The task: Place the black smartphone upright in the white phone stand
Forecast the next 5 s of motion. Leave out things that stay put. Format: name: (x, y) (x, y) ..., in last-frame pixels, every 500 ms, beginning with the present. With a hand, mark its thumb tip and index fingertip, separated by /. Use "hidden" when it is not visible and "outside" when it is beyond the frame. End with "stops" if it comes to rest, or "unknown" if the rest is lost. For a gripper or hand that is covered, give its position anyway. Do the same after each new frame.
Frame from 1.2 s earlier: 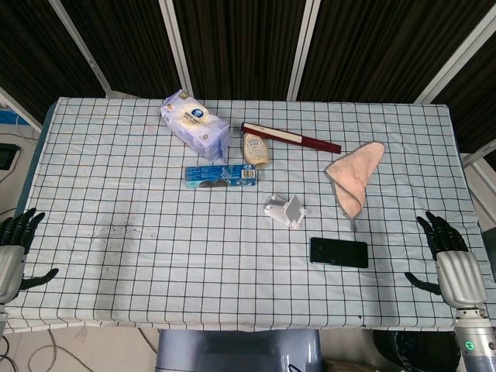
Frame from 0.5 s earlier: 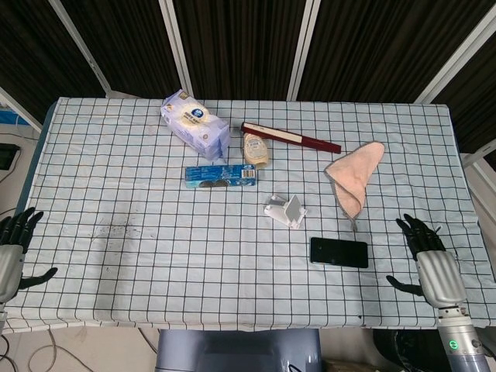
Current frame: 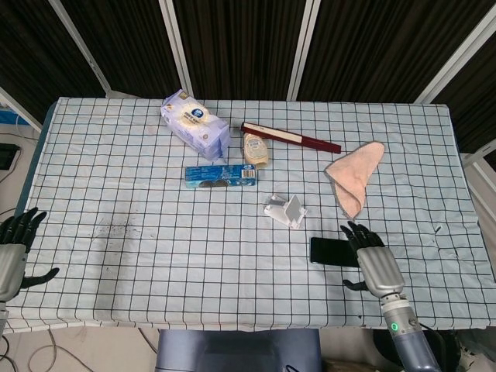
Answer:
black smartphone: (339, 253) (339, 253) (339, 253) (339, 253) (339, 253) (339, 253) (339, 253) (338, 254) (325, 239) (313, 214) (306, 206)
right robot hand: (343, 281)/(340, 226) (327, 276)/(324, 231) (326, 270)/(324, 232) (329, 268)/(329, 233) (330, 268)/(331, 235) (330, 267)/(332, 237) (330, 267)/(332, 238) (328, 268)/(331, 239) (315, 253)/(321, 223) (303, 225)/(314, 198) (295, 215)/(309, 192)

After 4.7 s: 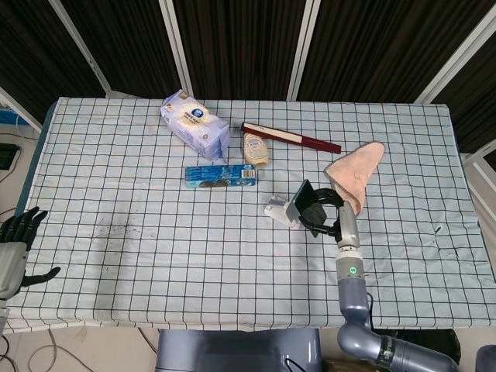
black smartphone: (310, 208) (303, 204) (299, 203) (298, 201) (298, 203) (296, 204) (295, 204) (296, 201) (295, 203) stops
right robot hand: (299, 217)/(312, 193) (292, 214)/(307, 191) (288, 211)/(303, 191) (289, 209)/(304, 189) (288, 210)/(303, 190) (287, 211)/(301, 191) (284, 211)/(299, 191) (287, 208)/(301, 188) (285, 211)/(299, 191) (281, 214)/(296, 191) (277, 215)/(312, 177)

